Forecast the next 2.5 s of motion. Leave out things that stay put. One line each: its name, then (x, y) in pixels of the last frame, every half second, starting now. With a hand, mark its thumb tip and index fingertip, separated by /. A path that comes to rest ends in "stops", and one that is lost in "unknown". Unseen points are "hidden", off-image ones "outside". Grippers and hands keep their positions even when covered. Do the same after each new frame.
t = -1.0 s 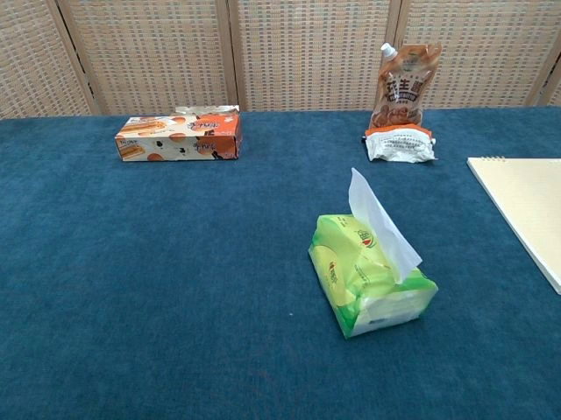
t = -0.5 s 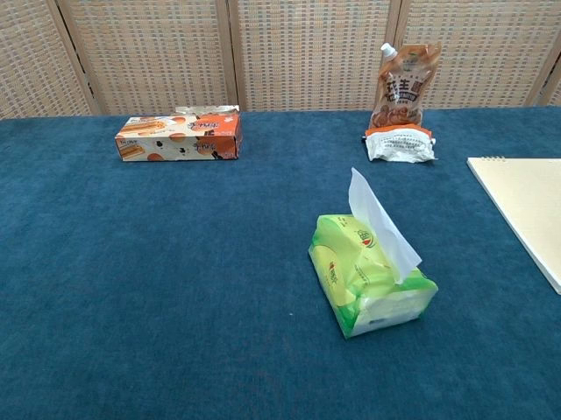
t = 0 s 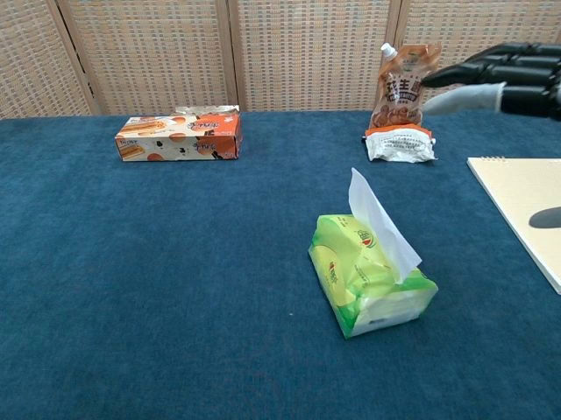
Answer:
white tissue sheet: (382, 226) (383, 227) (391, 230) (402, 201) (401, 86) (394, 86)
five-fingered robot hand: (531, 220)/(424, 108) (448, 241)/(361, 197) (416, 231)/(389, 224) (402, 207)/(394, 208) outside (401, 4)/(395, 0)

